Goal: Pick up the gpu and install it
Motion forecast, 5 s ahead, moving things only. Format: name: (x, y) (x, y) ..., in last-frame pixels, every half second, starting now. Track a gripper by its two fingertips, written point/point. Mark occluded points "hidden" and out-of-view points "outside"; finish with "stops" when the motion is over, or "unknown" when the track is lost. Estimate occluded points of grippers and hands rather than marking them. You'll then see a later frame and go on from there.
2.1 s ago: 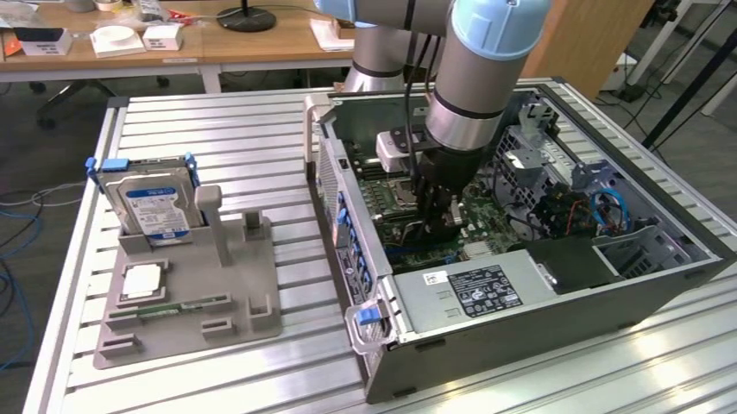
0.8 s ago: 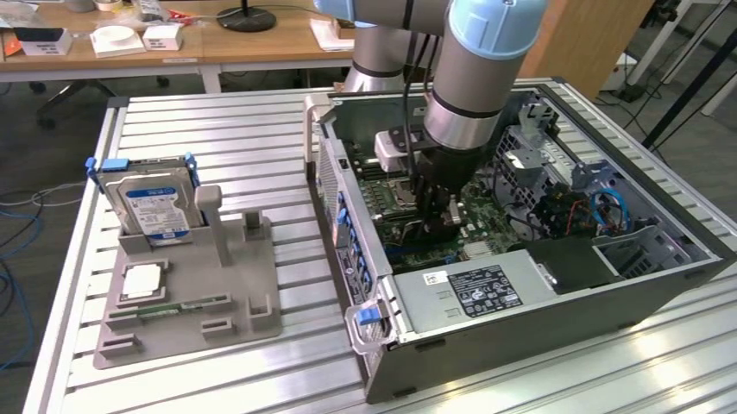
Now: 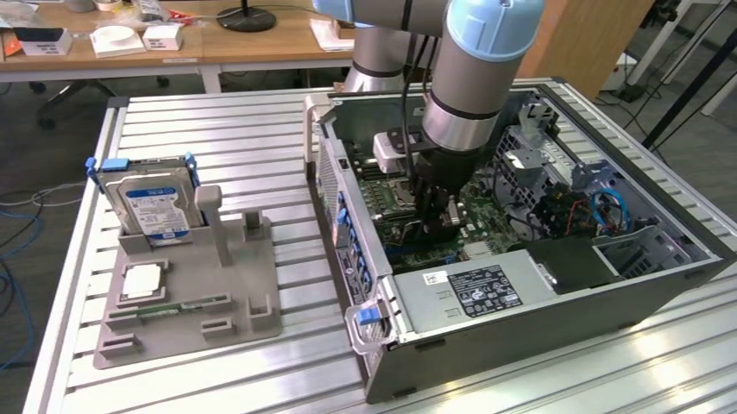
gripper: (419, 228)/(423, 237) (419, 228)/(423, 237) (419, 228)/(423, 237) (417, 224)/(424, 240) (416, 219)/(426, 242) (419, 210)/(429, 233) (420, 207)/(431, 230) (422, 212)/(428, 225) (424, 217)/(425, 220) stops

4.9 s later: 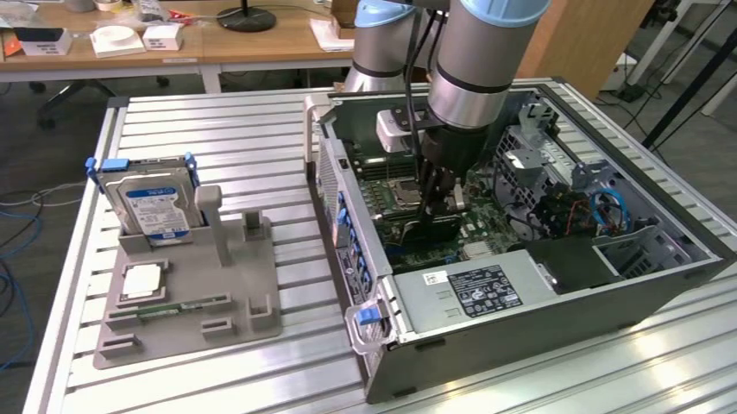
gripper: (425, 218)/(425, 219) (425, 219)/(425, 219) (424, 221)/(424, 221) (424, 223)/(424, 223) (424, 221)/(424, 222) (425, 216)/(425, 216) (422, 213)/(422, 213) (417, 212)/(417, 212) (411, 210)/(412, 210) (405, 210)/(406, 210) (399, 210)/(399, 211)

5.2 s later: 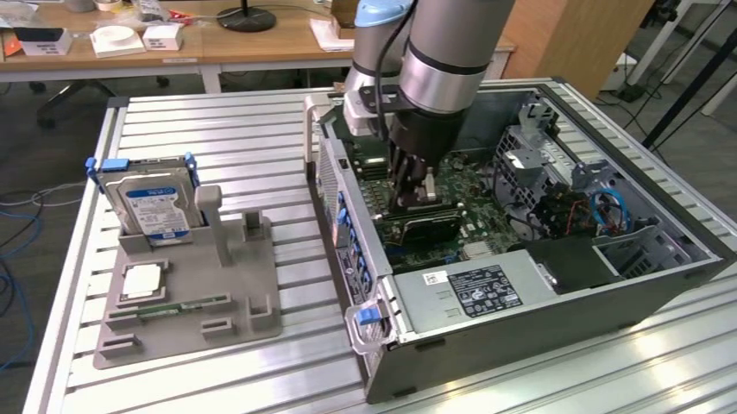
gripper: (397, 211)/(397, 211) (389, 212)/(389, 212) (383, 213)/(383, 213) (377, 213)/(377, 213) (372, 213)/(373, 214) stops

